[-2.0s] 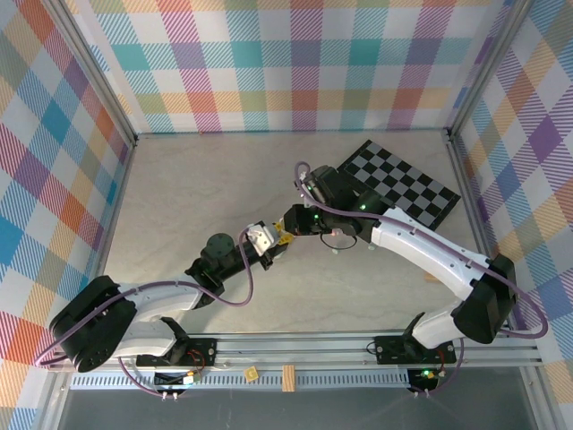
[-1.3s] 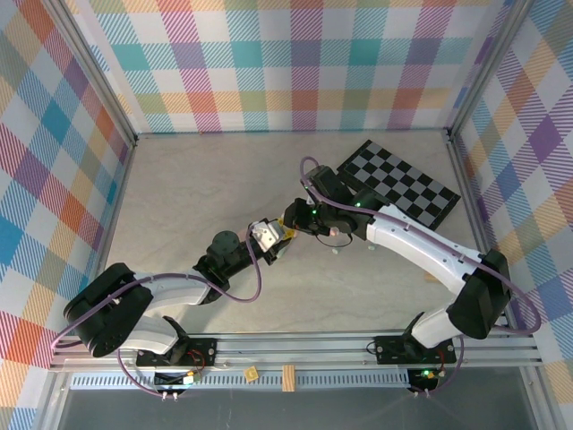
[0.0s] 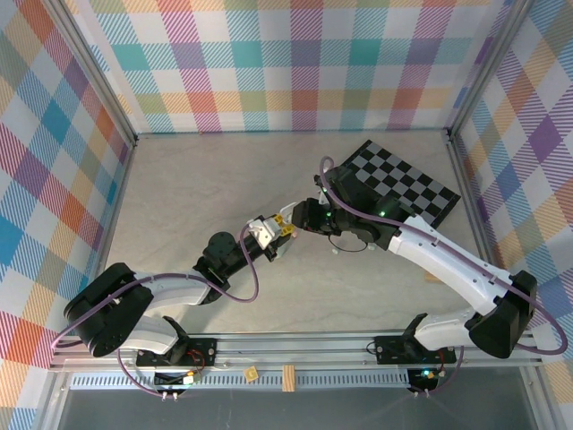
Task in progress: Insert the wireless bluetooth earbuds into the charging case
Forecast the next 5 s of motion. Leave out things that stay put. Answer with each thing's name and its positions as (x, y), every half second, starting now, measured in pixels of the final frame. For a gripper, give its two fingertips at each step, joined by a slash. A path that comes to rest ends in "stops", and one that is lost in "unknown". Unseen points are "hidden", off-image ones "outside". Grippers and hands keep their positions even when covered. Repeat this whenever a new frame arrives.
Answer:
white charging case: (287, 215) (288, 215) (288, 216) (288, 216) (287, 216) (289, 220) (293, 226) (294, 232) (293, 236) (292, 241) (292, 244)
robot's left gripper: (290, 219)/(293, 223) (290, 219)/(293, 222) (291, 221)/(293, 224) (290, 220)/(293, 223) (290, 221)/(292, 224) (289, 224)/(292, 228) (293, 231)/(295, 235) (292, 230)/(294, 234) (292, 237)/(293, 241) (290, 245)/(291, 250) (290, 245)/(291, 250)
robot's right gripper: (293, 218)/(301, 220) (296, 220)/(296, 220) (291, 221)/(293, 222) (297, 215)/(302, 216) (290, 222)/(291, 222) (295, 205)/(314, 207) (291, 206)/(314, 205) (297, 222)/(320, 213) (312, 261)/(315, 230) (301, 252)/(299, 236) (300, 252)/(298, 238)

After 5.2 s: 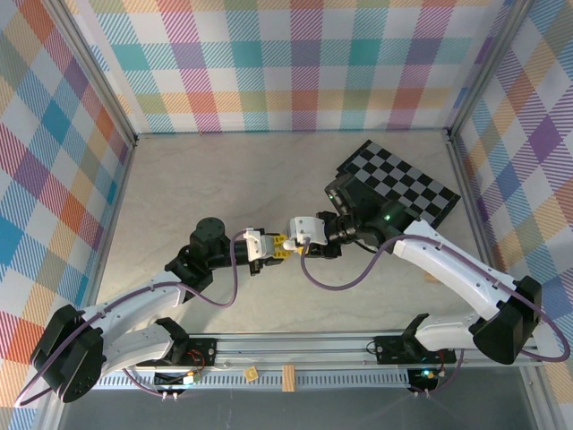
white charging case: (292, 244) (294, 236) (309, 201) (302, 192) (298, 187) stops
robot's left gripper: (290, 244)/(291, 249) (285, 226)/(291, 250) (257, 216)/(280, 242) (242, 227)/(271, 238) (252, 234)/(282, 245) (261, 240)/(283, 248) (264, 250)/(281, 256) (265, 240)/(289, 249) (226, 224)/(253, 222) (217, 230)/(245, 225) (216, 231)/(243, 225)
robot's right gripper: (299, 250)/(298, 240) (304, 238)/(304, 232) (311, 204)/(315, 202) (297, 191)/(300, 192) (300, 189)/(318, 196) (323, 197)/(344, 202) (328, 199)/(350, 204) (326, 203)/(349, 206) (300, 235)/(319, 222) (275, 243)/(291, 230) (275, 246)/(288, 235)

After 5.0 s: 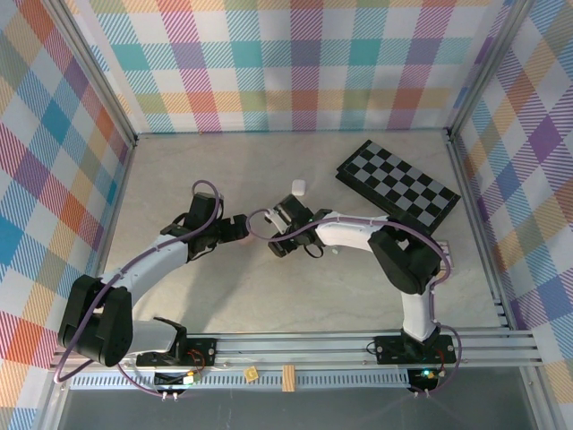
mint green charging case: hidden (281, 245) (282, 256) (281, 265) (283, 264) (288, 255) (295, 244) (303, 239) (304, 243) stops
robot's left gripper: (216, 231)/(243, 225) (213, 229)/(242, 223) (216, 227)/(244, 222) (215, 226)/(244, 221) (215, 226)/(244, 221) (216, 225)/(245, 222) (230, 215)/(255, 219) (281, 229)/(290, 260) (301, 240)/(302, 263) (305, 245)/(305, 264) (305, 247)/(305, 262)
robot's right gripper: (275, 246)/(288, 235) (283, 248)/(290, 239) (283, 268)/(285, 257) (286, 280)/(287, 265) (288, 280)/(289, 265) (290, 278)/(291, 268) (301, 255)/(303, 245) (309, 249)/(310, 238) (310, 258)/(310, 247) stops

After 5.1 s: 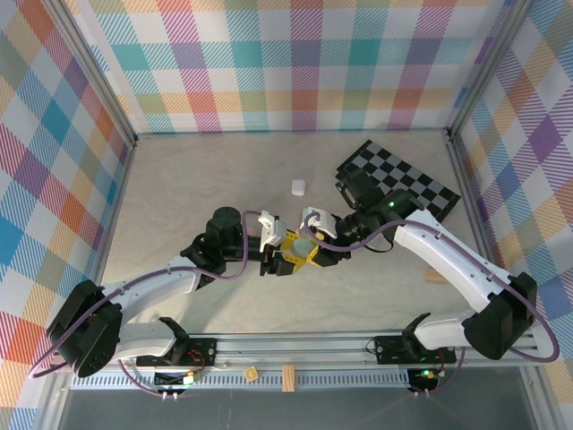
robot's right gripper: (309, 259)/(309, 248) (310, 260)/(310, 249) (309, 259)/(311, 236) (312, 247)/(317, 223) (317, 244)/(328, 212) (337, 214)/(360, 207) (350, 233)/(370, 240) (361, 238)/(379, 250) (356, 239)/(370, 249) (359, 237)/(377, 242) (363, 245)/(377, 240)

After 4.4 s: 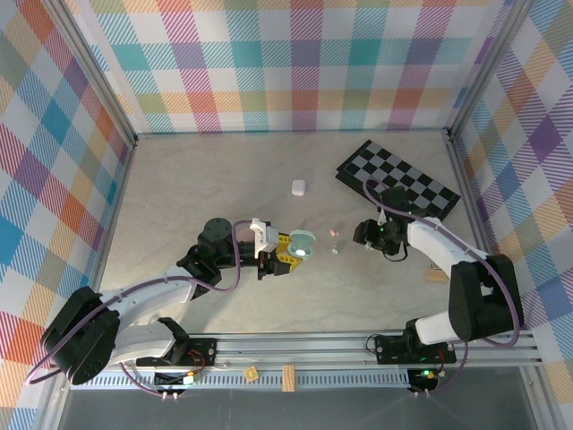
mint green earbud: (370, 246) hidden hidden hidden hidden hidden hidden hidden (314, 241) (310, 242) (309, 239)
robot's left gripper: (300, 249)/(301, 260) (297, 248)/(298, 260) (298, 248)/(299, 260) (298, 249)/(299, 260) (299, 249)/(300, 260) (301, 250)/(302, 261) (304, 247)/(305, 258) (307, 241)/(308, 251) (307, 242)/(308, 252) (308, 240)/(309, 251) (307, 237)/(308, 248)
robot's right gripper: (357, 240)/(375, 246) (363, 241)/(378, 238) (367, 247)/(376, 243) (368, 247)/(375, 243) (364, 241)/(369, 239) (346, 229)/(351, 230) (337, 227)/(342, 228) (324, 242)/(328, 241) (315, 243)/(319, 242) (313, 244)/(317, 243) (314, 239)/(323, 236)

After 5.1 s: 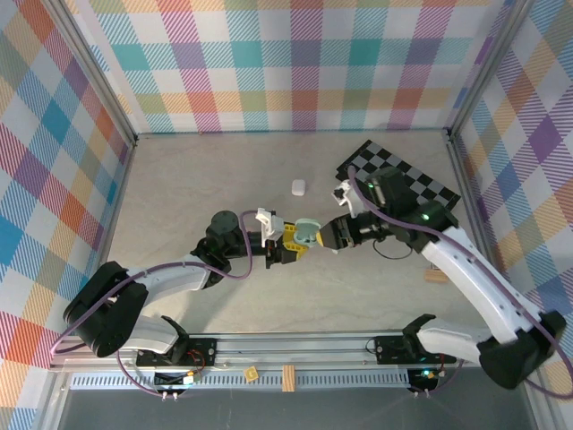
mint green charging case: (306, 233) (296, 234) (293, 234) (292, 236) (292, 237) (293, 237) (292, 238) (292, 238) (292, 236) (292, 228) (293, 223)
mint green earbud: (309, 238) (301, 239) (298, 240) (298, 241) (297, 241) (298, 242) (297, 243) (297, 243) (297, 240) (297, 233) (298, 227)
mint green earbud: (335, 251) (335, 251) (335, 251) (334, 249) (334, 246) (333, 246) (332, 246) (331, 244) (331, 244) hidden (319, 217)
robot's left gripper: (305, 236)/(307, 246) (294, 236)/(296, 247) (292, 237)/(294, 248) (291, 239)/(293, 249) (291, 240)/(293, 250) (291, 240)/(293, 251) (291, 240)/(293, 251) (291, 241)/(293, 252) (291, 241)/(293, 251) (289, 231)/(293, 241) (291, 223)/(296, 232)
robot's right gripper: (318, 237)/(328, 233) (342, 229)/(357, 232) (320, 252)/(334, 259) (322, 250)/(336, 257) (326, 235)/(340, 242) (333, 240)/(343, 246) (332, 241)/(339, 246) (332, 240)/(336, 244) (333, 240)/(336, 242) (339, 220)/(343, 221) (306, 217)/(311, 216)

